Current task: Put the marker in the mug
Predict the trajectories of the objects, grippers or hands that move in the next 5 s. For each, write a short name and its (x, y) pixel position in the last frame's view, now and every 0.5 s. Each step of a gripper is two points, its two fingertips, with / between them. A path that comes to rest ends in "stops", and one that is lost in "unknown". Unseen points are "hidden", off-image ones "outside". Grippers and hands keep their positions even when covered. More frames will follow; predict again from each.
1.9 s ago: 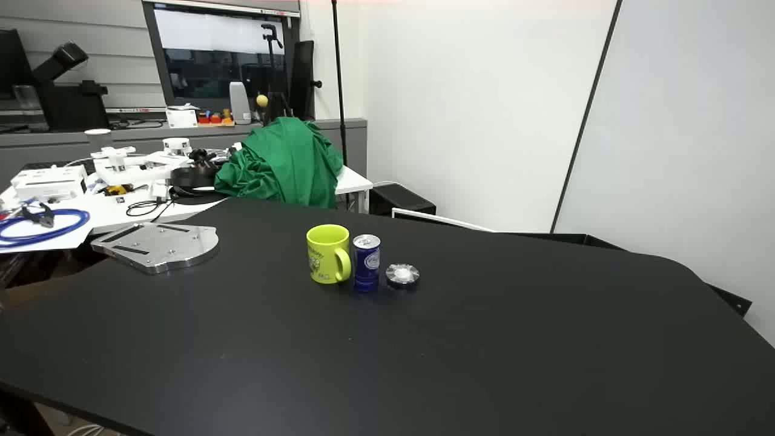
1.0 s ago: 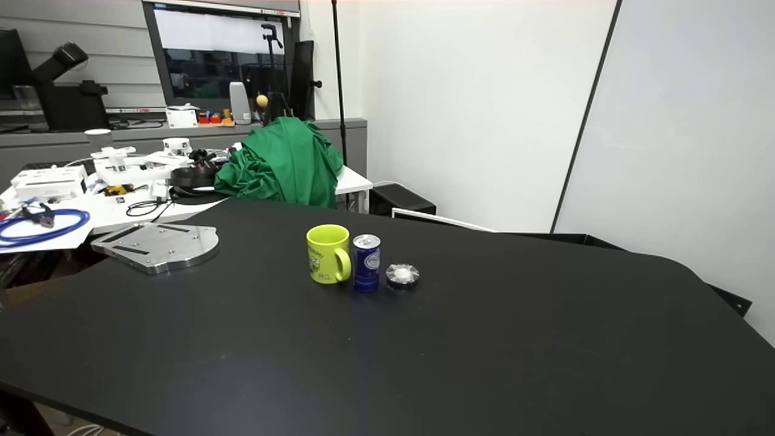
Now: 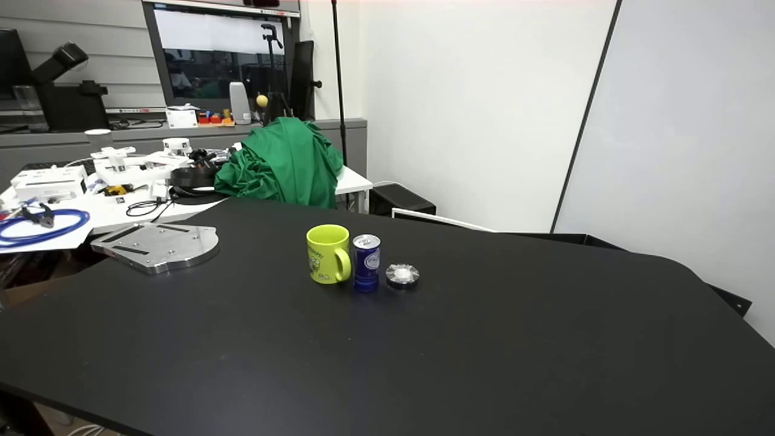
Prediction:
black two-finger gripper: outside outside outside (515, 154)/(498, 118) (554, 257)/(527, 199) (568, 372)/(534, 292) (576, 432)/(537, 367) (580, 435)/(538, 391) (569, 435)/(529, 392) (546, 435)/(511, 394) outside

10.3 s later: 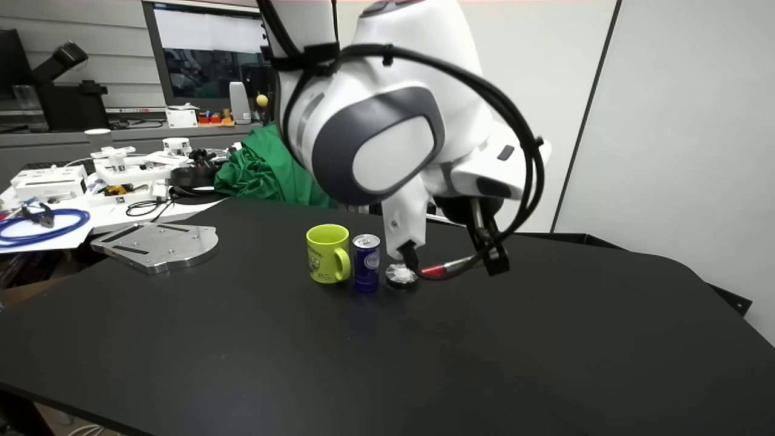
red-capped marker: (461, 263) (439, 158) (407, 154) (377, 171) (341, 187) (323, 209) (330, 214) (341, 211) (348, 210) (352, 222) (344, 232)
black two-finger gripper: (499, 269)/(493, 259) (470, 155)/(465, 148) (434, 151)/(429, 144) (401, 168)/(396, 161) (362, 183)/(358, 176) (343, 206)/(339, 199) (350, 212)/(347, 204) (363, 209)/(359, 202) (370, 208)/(367, 201) (374, 219)/(370, 212) (367, 229)/(364, 221)

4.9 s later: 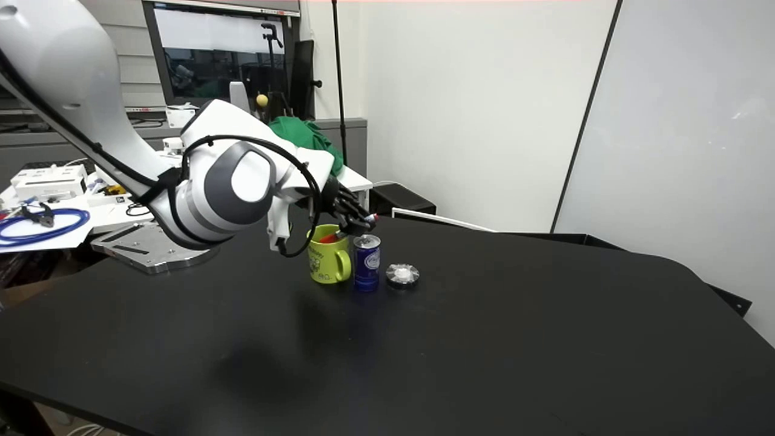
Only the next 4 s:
red-capped marker: (346, 231) (338, 234) (329, 243) (328, 251) stops
black two-finger gripper: (369, 228)/(366, 220) (361, 231)/(358, 224) (358, 245)/(346, 216) (366, 243)/(343, 210) (371, 235)/(343, 203) (386, 226)/(348, 203) (396, 220)/(354, 213) (395, 219)/(340, 217) (363, 229)/(299, 228)

